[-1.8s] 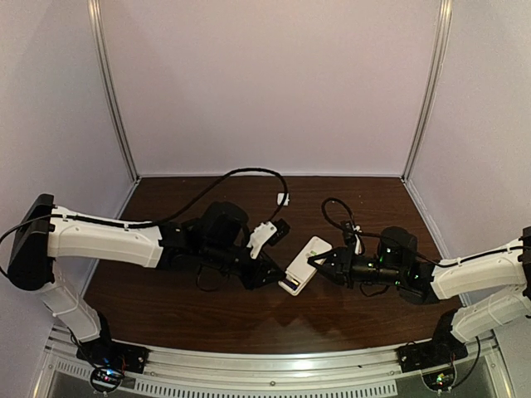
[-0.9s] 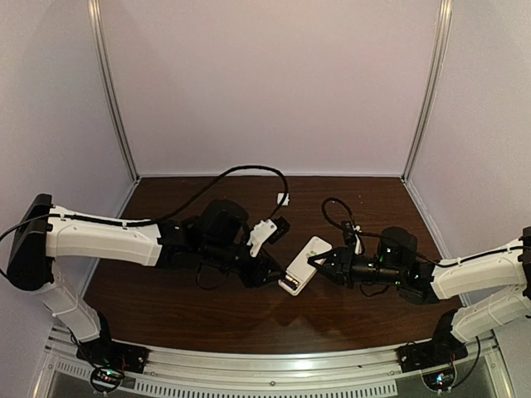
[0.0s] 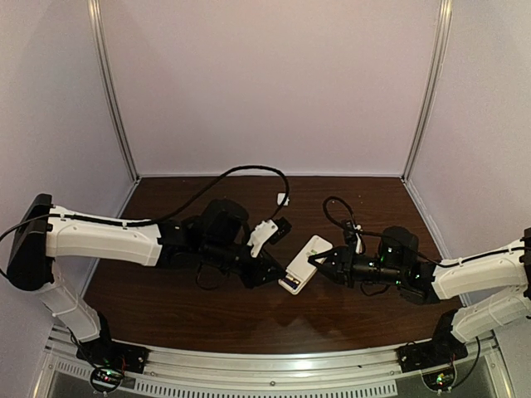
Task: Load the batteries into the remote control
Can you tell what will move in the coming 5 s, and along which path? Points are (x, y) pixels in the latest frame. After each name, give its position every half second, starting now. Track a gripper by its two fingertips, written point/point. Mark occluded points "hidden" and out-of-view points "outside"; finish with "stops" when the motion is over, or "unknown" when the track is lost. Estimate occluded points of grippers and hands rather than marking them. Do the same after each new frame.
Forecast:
white remote control: (305, 265) (306, 266) (307, 267) (309, 269) (311, 269) (311, 264) (310, 260) (309, 260) (309, 260) (310, 260) (315, 257)
robot's left gripper: (283, 272)/(285, 275) (285, 273)/(287, 275) (288, 276)/(289, 277) (290, 277)/(291, 278) (290, 275)/(294, 281) (275, 243)/(290, 261) (283, 272)/(293, 288) (289, 276)/(297, 286) (290, 277)/(296, 283) (287, 271)/(294, 279) (288, 268)/(293, 272)

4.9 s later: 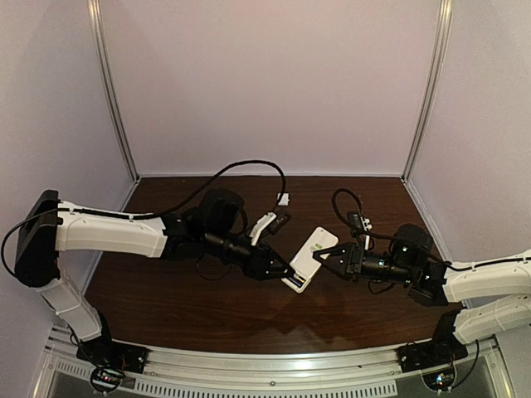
white remote control: (310, 260) (332, 248) (348, 240) (348, 240) (344, 241) (326, 217) (303, 184) (304, 194) (299, 185) (296, 182) (290, 186)
black and gold battery: (296, 277) (318, 263) (334, 253) (334, 254) (330, 254) (314, 230) (293, 196) (295, 205) (289, 195) (286, 192) (282, 196)
dark blue battery: (294, 281) (315, 267) (331, 257) (332, 258) (328, 258) (312, 233) (291, 198) (293, 207) (288, 197) (285, 195) (281, 199)
robot's left gripper: (288, 268)/(293, 273) (263, 225)/(281, 235) (262, 174)/(285, 182) (266, 188)/(283, 194) (262, 190)/(279, 197) (250, 188)/(272, 196) (238, 177)/(263, 185) (247, 175)/(270, 181) (247, 185)/(269, 191) (245, 180)/(268, 185) (241, 179)/(265, 185)
robot's right gripper: (313, 256)/(314, 257) (337, 237)/(338, 239) (352, 236)/(353, 238) (352, 236)/(353, 238) (351, 238)/(352, 241) (330, 214)/(332, 217) (304, 177)/(307, 179) (308, 193)/(310, 195) (302, 178)/(305, 180) (299, 178)/(301, 180) (294, 184)/(296, 185)

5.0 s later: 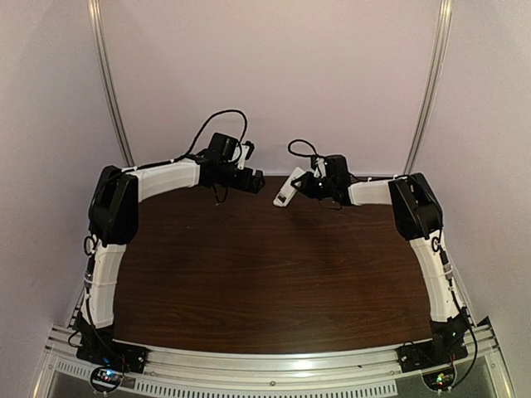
white remote control: (290, 187) (280, 210) (286, 221) (292, 231) (298, 237) (304, 244) (305, 254) (299, 271) (299, 274) (299, 277) (299, 279)
white battery cover: (281, 201) (269, 226) (259, 254) (251, 276) stops
black and gold battery: (281, 197) (272, 222) (277, 235) (280, 245) hidden hidden hidden hidden hidden hidden (285, 285)
dark blue battery: (280, 199) (271, 225) (275, 238) (278, 249) hidden hidden hidden hidden hidden hidden (281, 287)
robot's left gripper: (241, 179)/(265, 185) (228, 187)/(253, 192) (211, 207)/(236, 213) (241, 232)/(263, 251) (276, 243)/(299, 261) (292, 244)/(312, 259) (297, 252)/(309, 263) (289, 275)/(301, 286) (292, 274)/(304, 286) (287, 277)/(302, 292) (273, 265)/(293, 286)
robot's right gripper: (293, 184)/(296, 186) (283, 207)/(285, 209) (271, 245)/(274, 247) (299, 236)/(301, 238) (307, 243)/(309, 245) (307, 243)/(309, 245) (312, 238)/(317, 245) (347, 224)/(354, 232) (354, 233)/(363, 241) stops

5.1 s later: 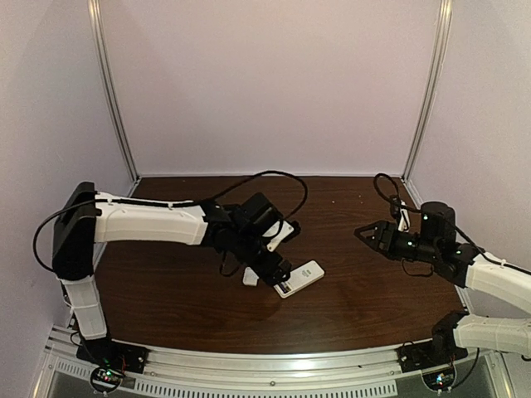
white battery cover: (251, 276) (251, 276) (251, 276) (249, 277) (272, 231) (288, 218) (290, 219) (297, 220) (318, 220) (313, 244) (304, 255)
robot's left gripper: (267, 258)/(287, 278) (232, 264)/(245, 272) (236, 271)/(247, 278) (244, 273)/(246, 274) (267, 224)/(267, 224) (285, 212)/(285, 212) (285, 212)/(285, 212) (272, 206)/(295, 226) (252, 205)/(260, 222) (269, 246)/(261, 250) (288, 265)/(280, 264)
robot's right gripper: (355, 232)/(366, 239) (356, 224)/(373, 232) (354, 225)/(372, 233) (345, 234)/(359, 239) (333, 229)/(339, 231) (296, 219)/(302, 216) (295, 223)/(295, 222) (301, 225)/(302, 225) (326, 220)/(327, 220) (320, 245)/(320, 245) (308, 257)/(308, 256)

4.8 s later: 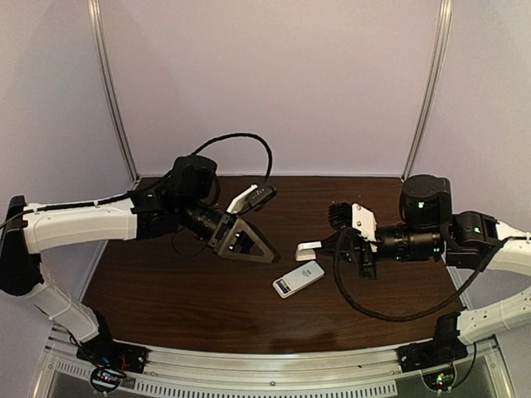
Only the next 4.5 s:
white battery cover: (308, 250) (299, 262) (296, 269) (294, 274) (292, 277) (291, 279) (284, 265) (264, 238) (262, 254) (261, 265)
robot's left gripper: (278, 259)/(271, 259) (296, 275)/(286, 274) (297, 276)/(289, 273) (297, 280)/(288, 276) (295, 285)/(286, 280) (293, 288)/(287, 283) (292, 284)/(286, 280) (264, 238)/(268, 243) (245, 242)/(255, 255) (265, 266)/(274, 283)
robot's right gripper: (315, 249)/(315, 249) (302, 260)/(302, 259) (299, 267)/(299, 266) (299, 270)/(299, 270) (299, 274)/(298, 274) (296, 276)/(296, 276) (299, 286)/(299, 254) (315, 231)/(332, 207) (322, 240)/(339, 235) (321, 253)/(336, 253)

